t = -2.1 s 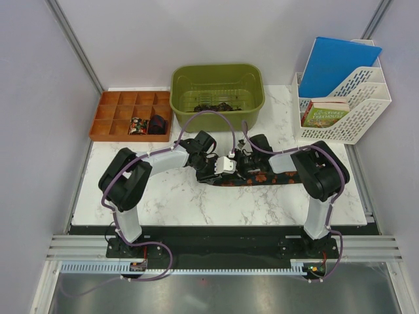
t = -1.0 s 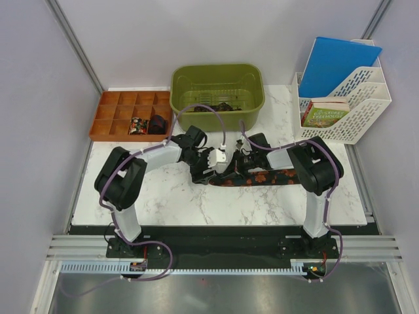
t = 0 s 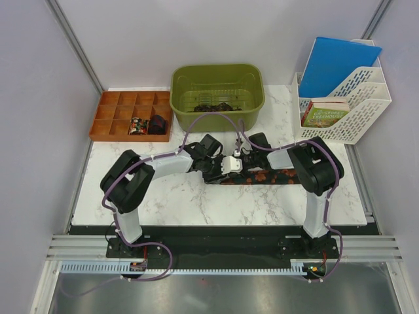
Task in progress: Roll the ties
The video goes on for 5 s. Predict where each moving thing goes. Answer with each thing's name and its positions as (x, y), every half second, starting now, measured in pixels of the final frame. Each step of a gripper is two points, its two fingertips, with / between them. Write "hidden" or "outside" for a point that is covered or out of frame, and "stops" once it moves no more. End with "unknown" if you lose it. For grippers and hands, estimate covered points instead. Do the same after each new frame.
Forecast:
robot's left gripper: (218, 174)/(219, 182) (219, 173)/(220, 180) (212, 169)/(213, 182) (208, 166)/(209, 182) (213, 174)/(213, 181) (217, 174)/(217, 180) (214, 176)/(214, 182) (213, 176)/(213, 182) (212, 175)/(212, 181) (216, 172)/(216, 179) (222, 174)/(222, 180)

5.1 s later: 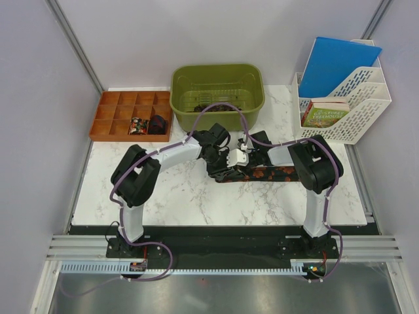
robot's left gripper: (222, 174)/(222, 180) (219, 177)/(220, 182) (220, 177)/(220, 183) (219, 176)/(219, 182) (209, 168)/(211, 184) (219, 166)/(223, 179) (223, 175)/(224, 178) (220, 173)/(220, 176) (218, 171)/(218, 174) (217, 168)/(218, 174) (210, 156)/(213, 173)
robot's right gripper: (223, 177)/(223, 177) (226, 173)/(228, 175) (225, 169)/(229, 173) (227, 173)/(227, 173) (230, 175)/(230, 175) (230, 174)/(230, 174) (229, 173)/(231, 173) (226, 170)/(232, 175) (222, 171)/(227, 176) (224, 172)/(224, 172) (228, 174)/(228, 174)

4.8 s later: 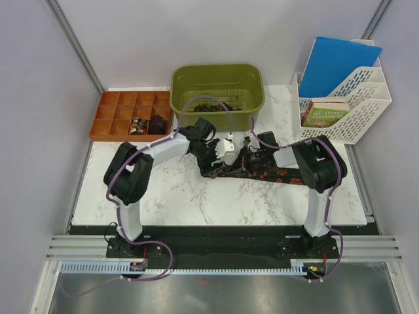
robot's left gripper: (212, 162)/(215, 177) (216, 156)/(218, 174) (225, 169)/(224, 174) (220, 172)/(220, 174) (219, 173)/(219, 175) (217, 173)/(217, 175) (217, 172)/(217, 176) (217, 172)/(217, 176) (217, 172)/(217, 176) (213, 169)/(215, 182) (215, 165)/(216, 179)
robot's right gripper: (227, 173)/(227, 173) (228, 174)/(228, 174) (229, 174)/(229, 174) (228, 165)/(232, 169) (222, 168)/(226, 173) (219, 168)/(223, 174) (219, 171)/(219, 171) (219, 170)/(222, 174) (219, 172)/(219, 172) (222, 173)/(222, 173) (224, 175)/(224, 175)

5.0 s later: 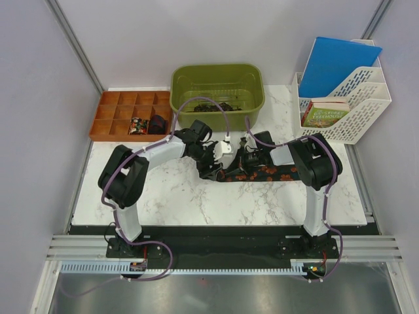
robot's left gripper: (214, 166)/(216, 180) (220, 174)/(221, 179) (220, 175)/(221, 178) (223, 173)/(224, 177) (223, 172)/(223, 179) (214, 161)/(217, 178) (224, 166)/(228, 181) (222, 173)/(223, 180) (221, 173)/(222, 180) (219, 167)/(222, 182) (214, 130)/(223, 147)
robot's right gripper: (224, 175)/(224, 175) (225, 176)/(225, 176) (231, 165)/(236, 171) (229, 169)/(234, 175) (229, 171)/(229, 171) (234, 173)/(234, 173) (234, 173)/(234, 173) (233, 167)/(237, 172) (227, 168)/(232, 174) (231, 173)/(231, 173) (235, 175)/(235, 175)

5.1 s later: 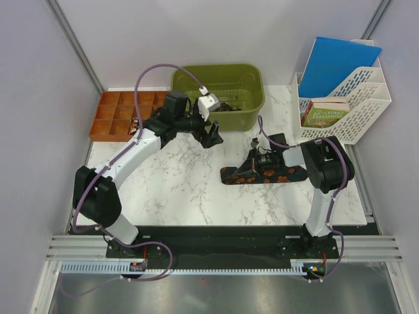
robot's left gripper: (212, 125)/(223, 141) (212, 165)/(217, 181) (221, 172)/(226, 188) (225, 174)/(228, 184) (226, 175)/(229, 184) (226, 169)/(229, 183) (226, 174)/(227, 184) (226, 178)/(226, 181) (224, 178)/(224, 181) (223, 177)/(224, 180) (220, 175)/(220, 178)

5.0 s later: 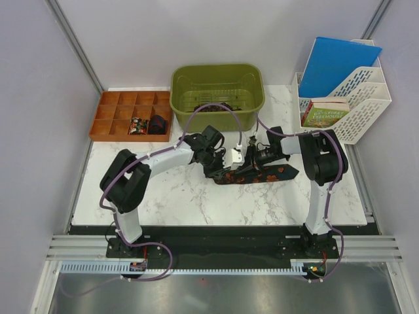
robot's left gripper: (220, 175)/(220, 178) (221, 175)/(221, 178) (221, 175)/(221, 178) (221, 175)/(221, 178) (221, 175)/(221, 178) (220, 173)/(221, 180) (215, 163)/(219, 180) (226, 166)/(227, 184) (228, 177)/(228, 181) (223, 177)/(223, 182) (225, 178)/(225, 183)
robot's right gripper: (237, 173)/(239, 176) (237, 168)/(240, 171) (230, 171)/(235, 176) (227, 169)/(232, 175) (228, 172)/(231, 175) (231, 175)/(231, 175) (235, 177)/(235, 177) (235, 177)/(235, 177) (235, 178)/(235, 178) (237, 173)/(241, 176) (233, 175)/(238, 180)

